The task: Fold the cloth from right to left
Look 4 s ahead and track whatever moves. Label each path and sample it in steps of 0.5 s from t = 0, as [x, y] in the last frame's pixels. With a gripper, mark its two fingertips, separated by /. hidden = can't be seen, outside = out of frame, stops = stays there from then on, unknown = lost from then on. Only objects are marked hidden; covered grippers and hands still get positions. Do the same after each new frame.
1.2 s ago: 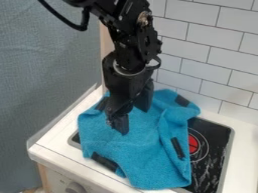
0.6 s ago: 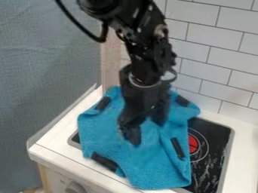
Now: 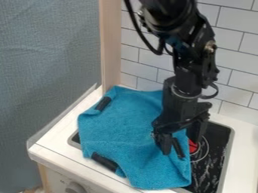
blue cloth with black tape: [139, 135] [139, 135] [139, 135] [139, 135] [137, 136] [132, 135] [125, 131] [121, 129] [120, 129]
black robot gripper: [166, 155]/[195, 143] [174, 160]/[203, 152] [178, 164]/[200, 157] [184, 161]/[195, 158] [185, 149]/[193, 146] [175, 129]/[182, 127] [138, 111]/[146, 109] [120, 108]/[127, 108] [111, 114]/[119, 113]

